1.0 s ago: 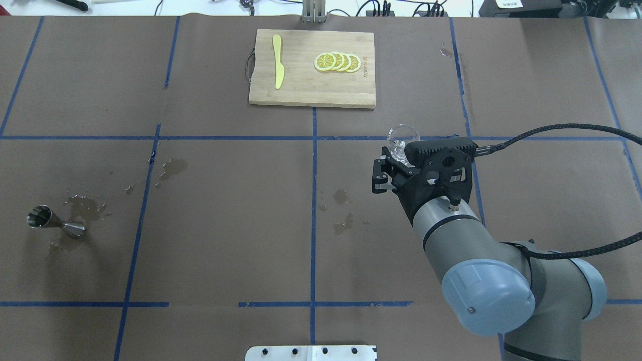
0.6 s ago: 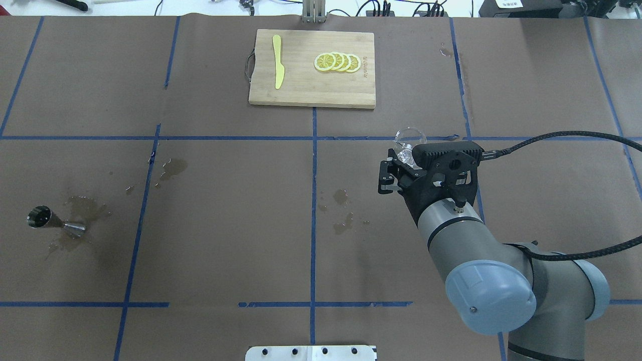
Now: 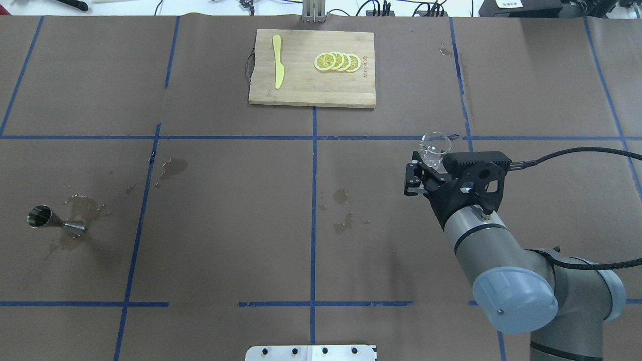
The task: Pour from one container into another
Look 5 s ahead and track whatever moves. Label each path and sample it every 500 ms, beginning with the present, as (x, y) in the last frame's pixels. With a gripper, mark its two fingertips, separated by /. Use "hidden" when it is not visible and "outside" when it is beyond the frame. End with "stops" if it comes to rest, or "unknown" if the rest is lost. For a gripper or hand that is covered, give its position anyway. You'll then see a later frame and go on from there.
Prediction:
small clear glass cup: (434, 149) (480, 174) (490, 193) (494, 200) stops
robot's right gripper: (434, 158)/(457, 158) (461, 173)/(483, 172) (474, 192)/(493, 191) (477, 197)/(496, 196) (477, 200)/(496, 198) (476, 205)/(508, 202) (481, 215)/(516, 211) (500, 243)/(535, 236) (522, 237)/(556, 229) (552, 189)/(587, 180) (594, 129)/(632, 119)

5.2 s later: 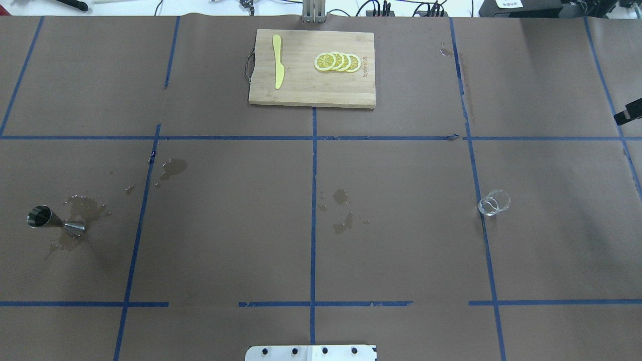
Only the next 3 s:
robot's right gripper: (620, 120)/outside outside outside stops

